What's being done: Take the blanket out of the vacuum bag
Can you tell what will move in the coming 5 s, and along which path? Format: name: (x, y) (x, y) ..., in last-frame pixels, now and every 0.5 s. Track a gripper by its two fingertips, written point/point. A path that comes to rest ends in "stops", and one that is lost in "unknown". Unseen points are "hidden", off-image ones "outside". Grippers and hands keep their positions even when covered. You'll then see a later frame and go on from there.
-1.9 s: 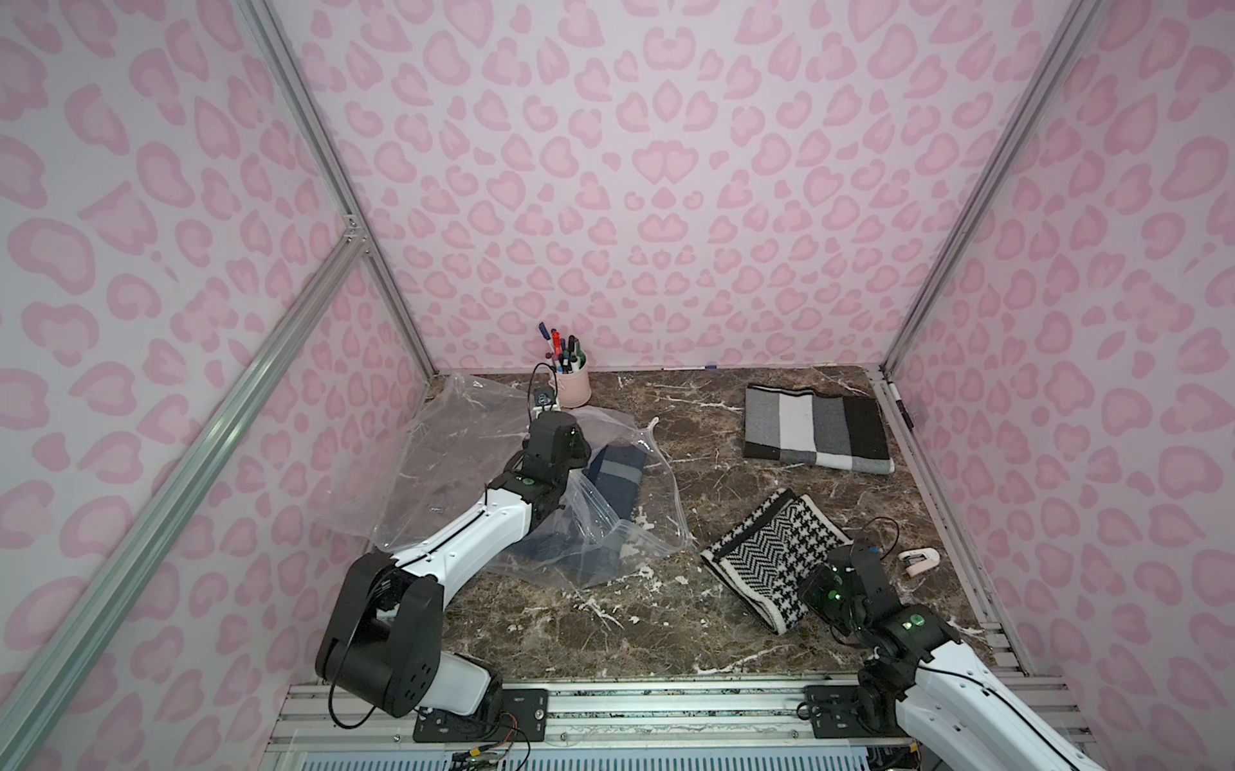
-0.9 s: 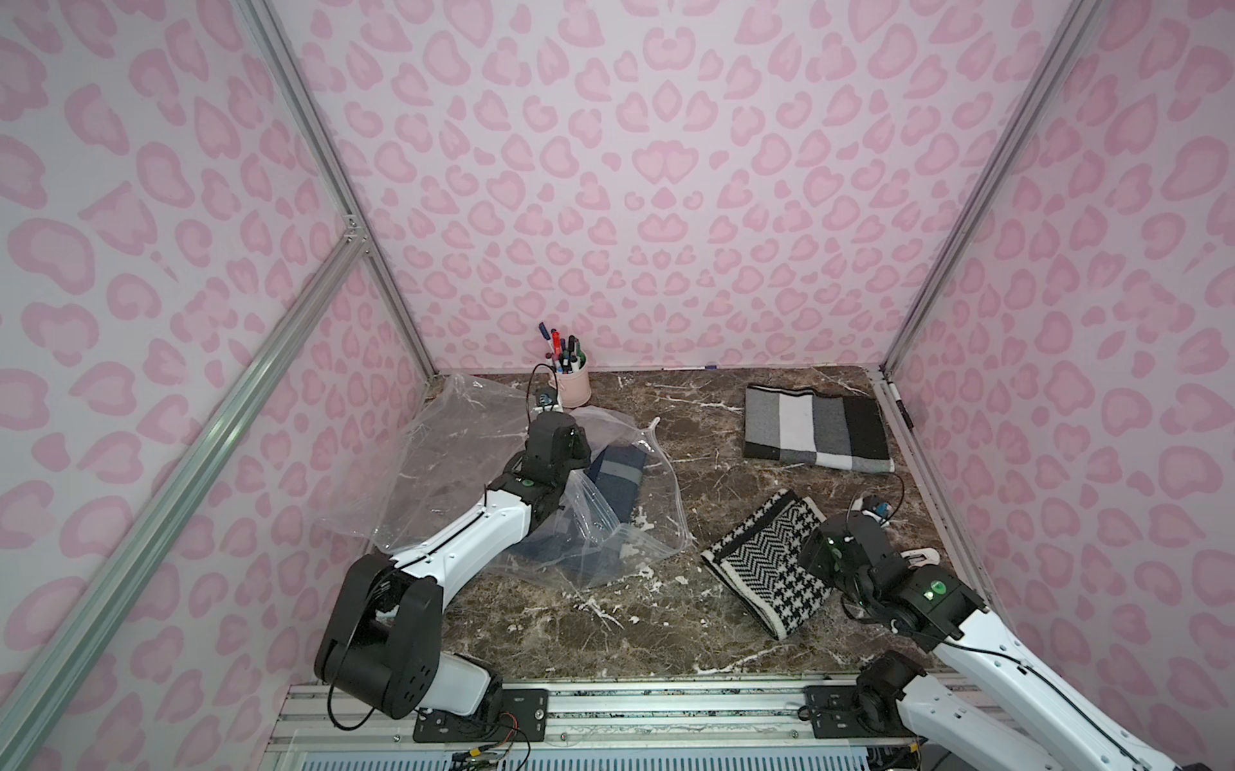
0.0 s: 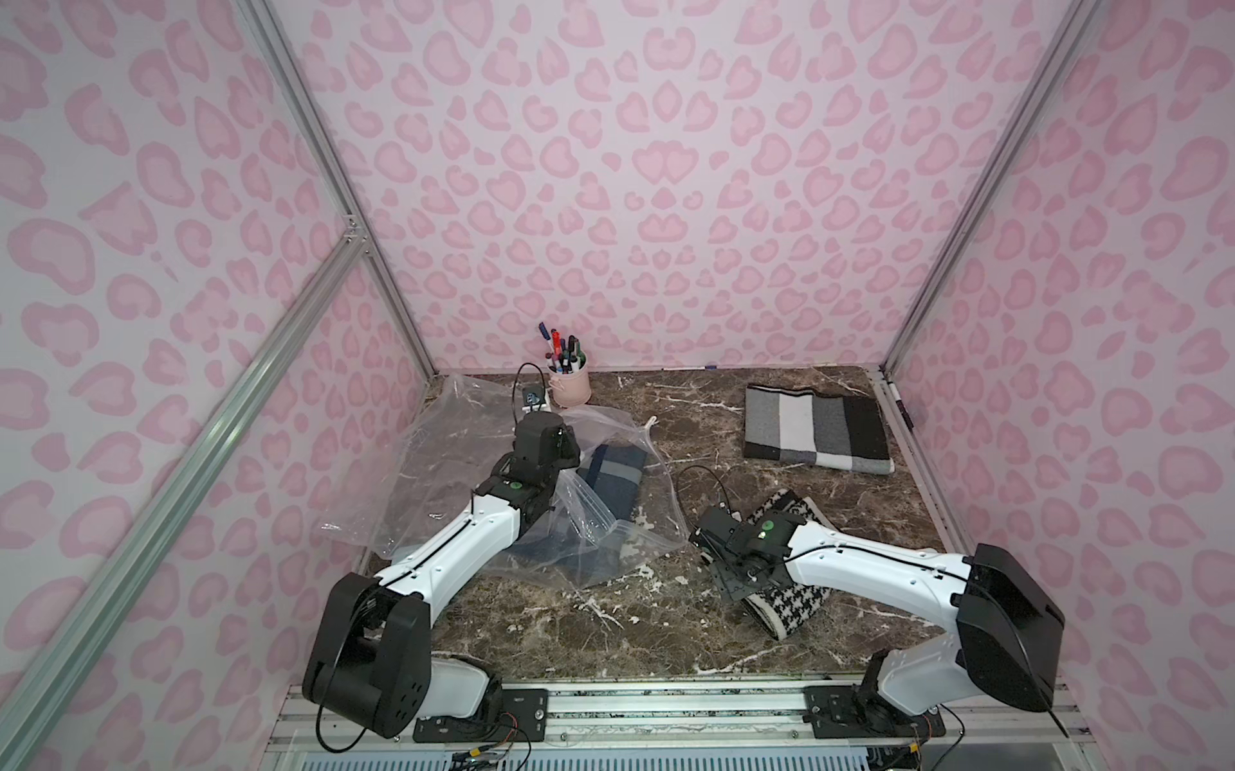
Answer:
black and white houndstooth blanket: (780, 561) (775, 554) (771, 554) (769, 567) (770, 571) (780, 522) (797, 468) (858, 435) (882, 412) (887, 400) (891, 391)
robot's right gripper: (729, 581)/(770, 563) (729, 593)/(769, 573) (723, 565)/(729, 562) (723, 570)/(726, 570) (734, 572)/(737, 572) (758, 524)/(761, 525) (799, 456)/(802, 457) (855, 422)/(858, 424) (891, 396)/(893, 397) (899, 375)/(901, 377) (899, 371)/(901, 373)

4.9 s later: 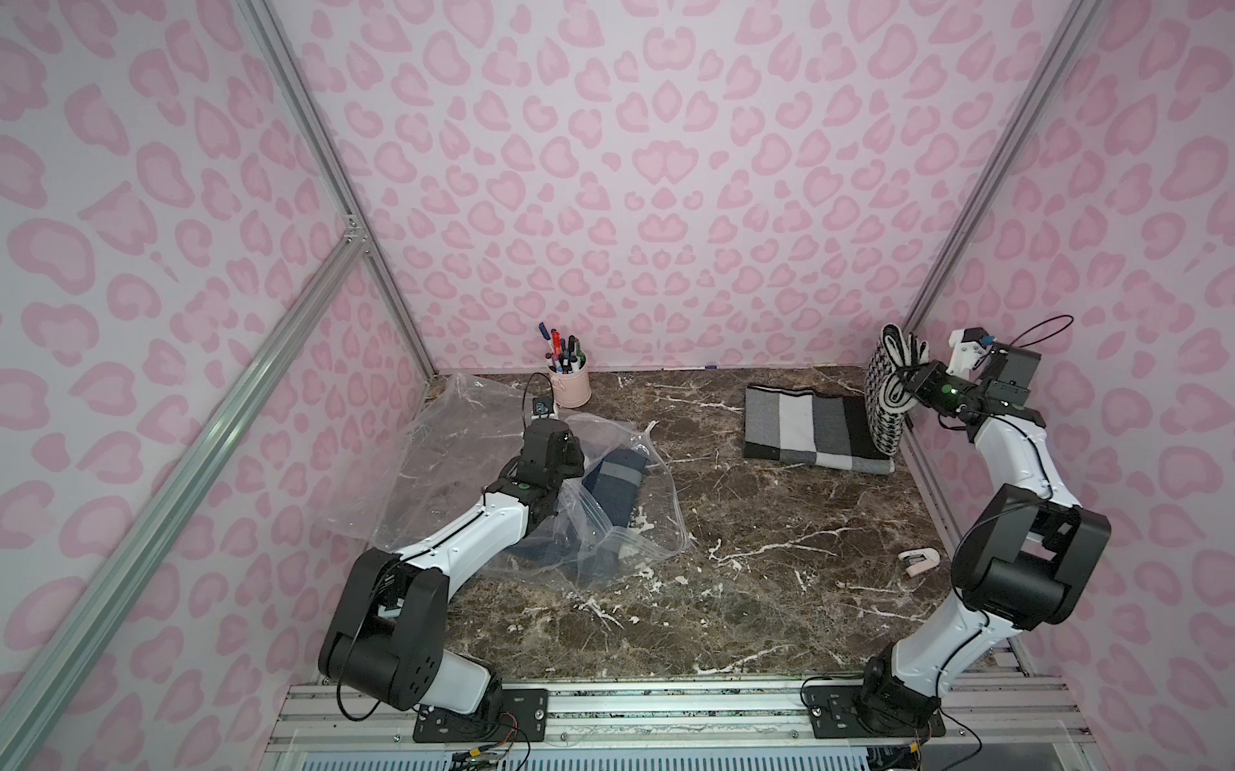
black and white houndstooth blanket: (892, 389) (888, 397) (868, 405) (854, 408) (840, 412) (828, 416) (820, 419) stops
robot's right gripper: (899, 370)/(901, 372) (893, 379)/(895, 380) (871, 386)/(873, 388) (854, 379)/(856, 381) (815, 390)/(817, 391) (798, 395)/(800, 397) (777, 397)/(790, 404) (755, 378)/(767, 384) (744, 393)/(751, 399) (735, 372)/(744, 375) (738, 417)/(748, 422)

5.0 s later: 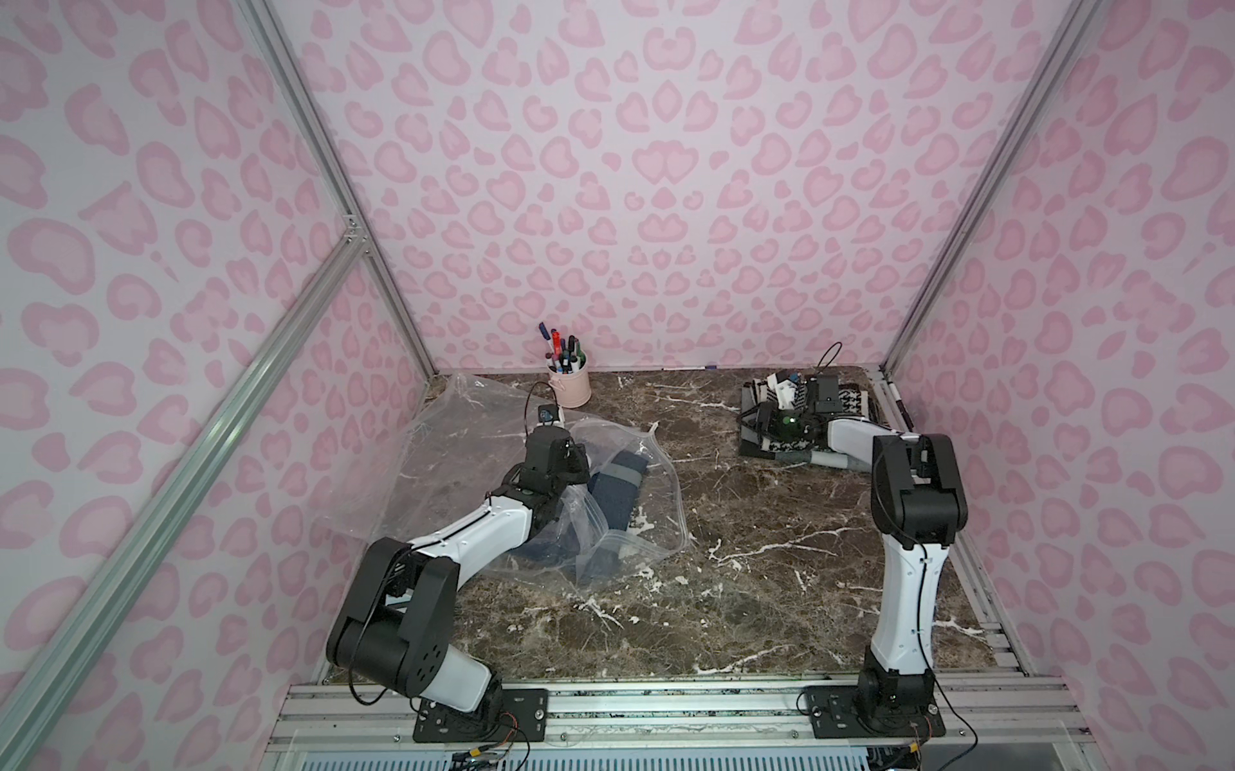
robot's left gripper: (573, 450)/(574, 450) (576, 449)/(578, 449) (579, 449)/(581, 449) (584, 447)/(585, 447) (577, 431)/(578, 431) (579, 421)/(581, 421) (573, 443)/(574, 443) stops
robot's right gripper: (738, 417)/(748, 422) (796, 366)/(807, 373) (816, 397)/(826, 406) (796, 378)/(807, 385) (776, 412)/(786, 420) (722, 425)/(736, 427) (643, 509)/(664, 510) (621, 518)/(646, 521) (613, 515)/(635, 519) (609, 509)/(621, 512) (602, 502)/(608, 502)

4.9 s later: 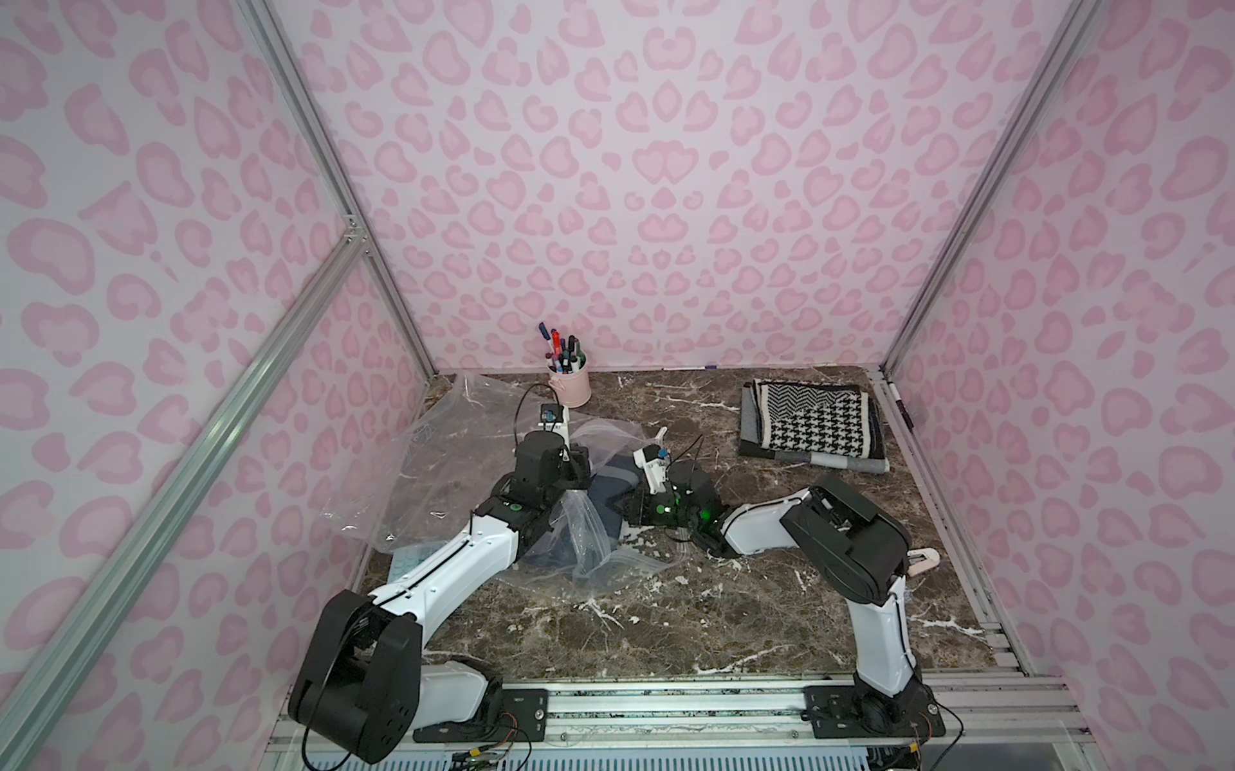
navy plaid blanket: (587, 513) (588, 511) (589, 510) (590, 509) (599, 497) (640, 463) (691, 466) (729, 501) (745, 538) (789, 559) (789, 561)
robot's left gripper: (577, 447)/(578, 447) (577, 448)/(579, 448) (579, 448)/(580, 448) (579, 446)/(580, 446) (559, 441)/(560, 441) (553, 443)/(554, 442) (544, 445)/(545, 445) (541, 444)/(542, 443) (545, 445)/(546, 444) stops
robot's right gripper: (606, 502)/(608, 502) (585, 496)/(596, 496) (583, 511)/(594, 510) (589, 492)/(591, 491) (593, 468)/(594, 467) (644, 421)/(647, 420) (732, 397)/(735, 397) (742, 504)/(745, 504) (760, 551)/(763, 552) (816, 572)/(819, 574) (796, 587)/(812, 594)

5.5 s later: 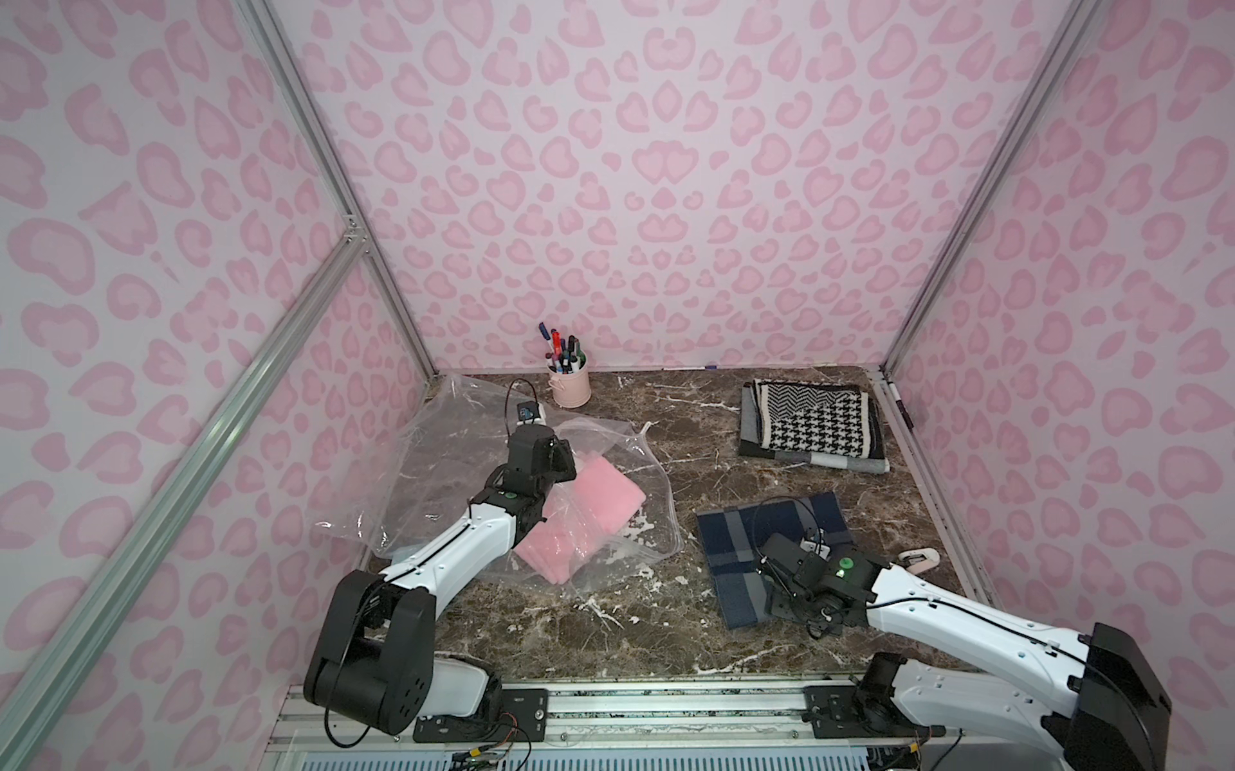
navy plaid blanket: (783, 561) (783, 561) (783, 561) (783, 561) (783, 561) (780, 558) (766, 546) (753, 539) (746, 561) (753, 555) (760, 504)
robot's left gripper: (555, 446)/(557, 446) (558, 447)/(559, 447) (555, 446)/(557, 446) (553, 451)/(554, 450) (533, 461)/(535, 461) stops
robot's right gripper: (775, 601)/(814, 613) (776, 560)/(815, 571) (779, 583)/(816, 596) (707, 537)/(745, 531) (705, 571)/(750, 556) (705, 572)/(748, 558) (705, 553)/(726, 547) (713, 546)/(718, 545) (701, 580)/(705, 579) (713, 556)/(717, 557) (741, 476)/(745, 477)

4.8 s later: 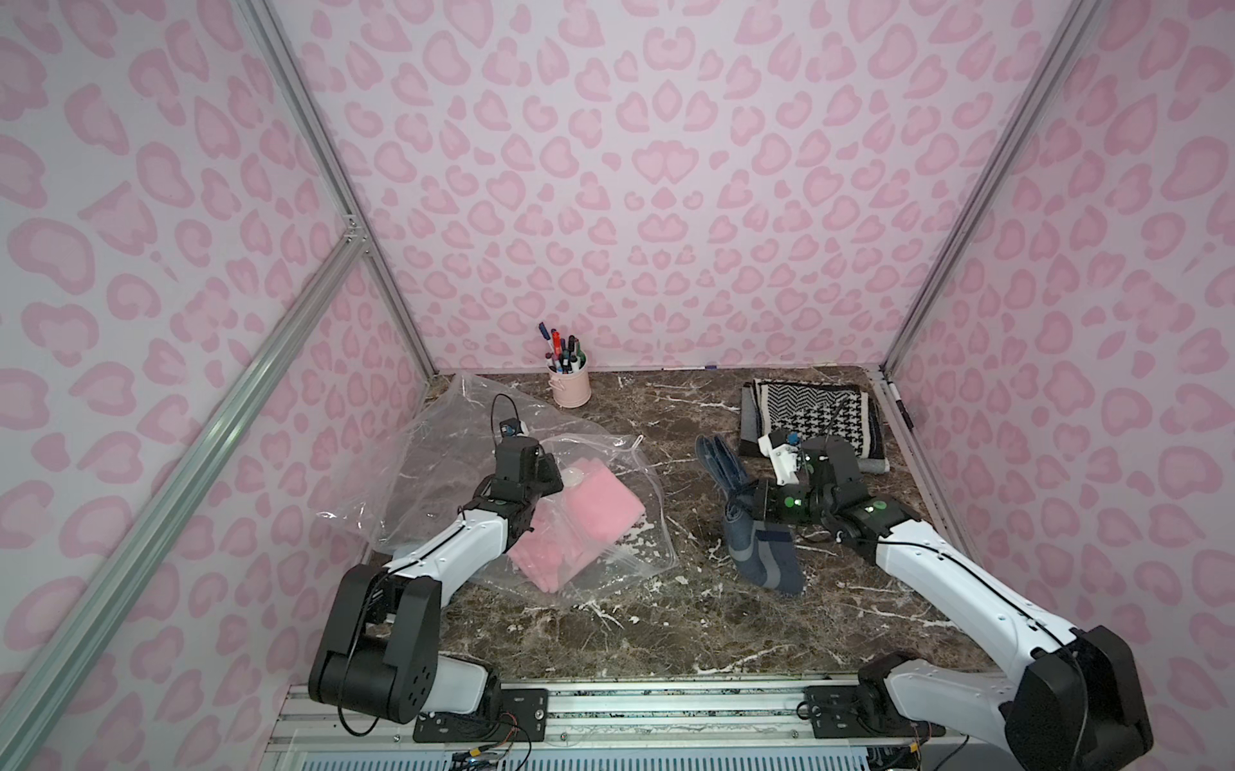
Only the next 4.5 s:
navy plaid blanket: (753, 520) (776, 470) (834, 427) (879, 391) (908, 379) (918, 383) (914, 384) (902, 384) (886, 381) (862, 386)
robot's right gripper: (730, 496)/(734, 497) (774, 457)/(778, 458) (845, 416)/(849, 418) (895, 375)/(899, 378) (921, 356)/(925, 359) (930, 361)/(933, 364) (927, 362)/(930, 366) (913, 364)/(916, 367) (888, 351)/(891, 353) (846, 363)/(849, 365)

